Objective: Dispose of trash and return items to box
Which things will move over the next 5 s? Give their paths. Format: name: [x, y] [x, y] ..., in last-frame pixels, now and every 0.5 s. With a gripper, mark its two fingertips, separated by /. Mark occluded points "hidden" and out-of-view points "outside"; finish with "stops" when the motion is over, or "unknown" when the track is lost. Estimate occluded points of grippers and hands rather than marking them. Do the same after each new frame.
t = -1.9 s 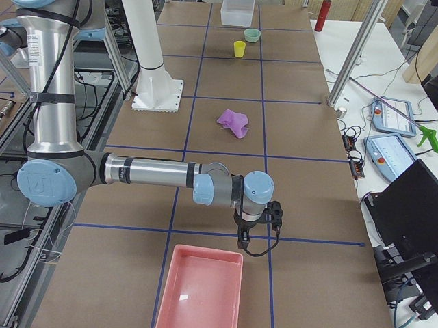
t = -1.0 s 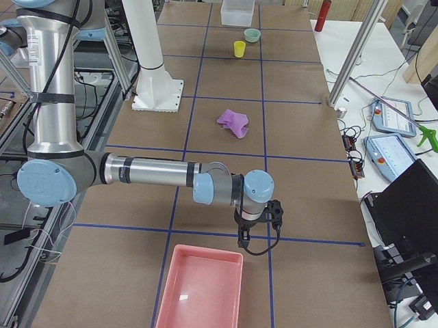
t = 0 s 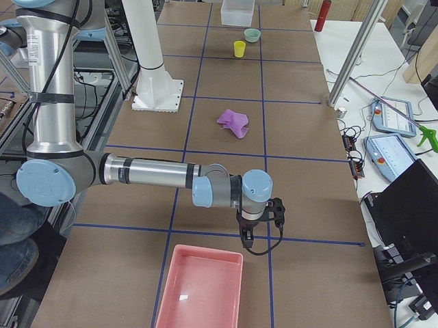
pale green bowl: [253, 36] [253, 36] [253, 36] [253, 36] [253, 36] [253, 36] [253, 36] [253, 36] [254, 34] [256, 13] [253, 3]
robot's left gripper: outside/[248, 2] outside/[248, 3] outside/[248, 4] [253, 11]/[250, 17] [256, 20]/[254, 25] [257, 29]/[255, 34] [256, 32]/[254, 37] [254, 37]/[254, 37] [254, 33]/[254, 33] [257, 14]/[257, 14] outside

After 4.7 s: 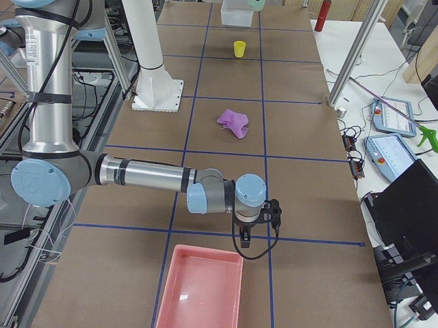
pale green bowl: [257, 3] [250, 3] [244, 2] [237, 1] [235, 2] [235, 4] [235, 7] stops
robot's left gripper: [256, 4]/[256, 5] outside outside [234, 2]/[234, 2] [232, 4]/[232, 4] [234, 5]/[234, 5] [236, 5]/[236, 6] outside/[246, 1] [254, 4]/[254, 7] [251, 17]/[251, 22] [242, 28]/[241, 34]

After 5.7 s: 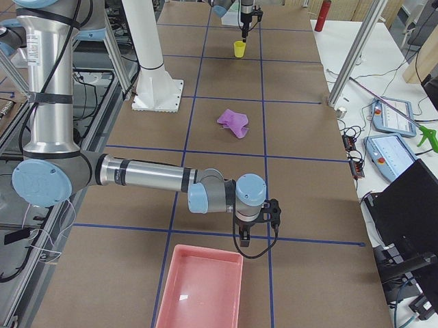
yellow cup: [240, 49] [240, 49] [243, 39] [246, 28] [250, 16] [249, 8] [247, 2] [247, 5] [245, 9] [244, 12] [243, 14]
robot's left gripper: [245, 40]/[243, 45] [242, 43]/[240, 48] [239, 47]/[238, 49] [240, 42]/[240, 43] [249, 20]/[249, 20] [252, 2]/[251, 2] [247, 1]/[246, 1] [247, 5]/[247, 5] [244, 11]/[244, 11] [243, 13]/[243, 13] [242, 14]/[242, 15]

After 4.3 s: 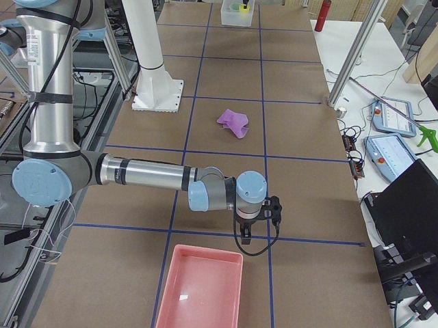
robot's left gripper: [243, 13]/[243, 13] [242, 14]/[242, 14] [243, 13]/[241, 15] [248, 9]/[245, 12] [253, 4]/[250, 7] [253, 8]/[251, 11] [254, 8]/[252, 12] [255, 7]/[253, 11] [251, 3]/[249, 8] stops
robot's right gripper: [243, 215]/[244, 239] [243, 216]/[244, 240] [243, 216]/[244, 240] [244, 215]/[244, 239] [249, 205]/[249, 228] [249, 168]/[248, 188] [232, 132]/[230, 148] [228, 108]/[221, 121] [231, 109]/[223, 120] [233, 112]/[226, 122] [231, 118]/[230, 118]

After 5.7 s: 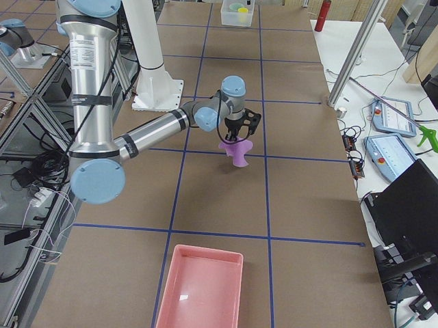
purple cloth: [237, 150] [224, 189] [212, 228] [205, 256] [204, 274] [202, 292] stops
robot's left gripper: [249, 4]/[247, 8] [248, 4]/[246, 9] [248, 5]/[246, 10] [249, 6]/[247, 11] [249, 7]/[247, 11] [250, 6]/[247, 11] [248, 4]/[246, 9] outside/[246, 4] outside/[246, 1] stops
robot's right gripper: [235, 140]/[234, 141] [224, 183]/[223, 184] [209, 216]/[208, 217] [200, 262]/[200, 263] [198, 284]/[198, 289] [211, 265]/[211, 289] [234, 247]/[237, 275] [245, 231]/[249, 257] [249, 225]/[254, 250] [251, 221]/[256, 246] [250, 221]/[255, 246]

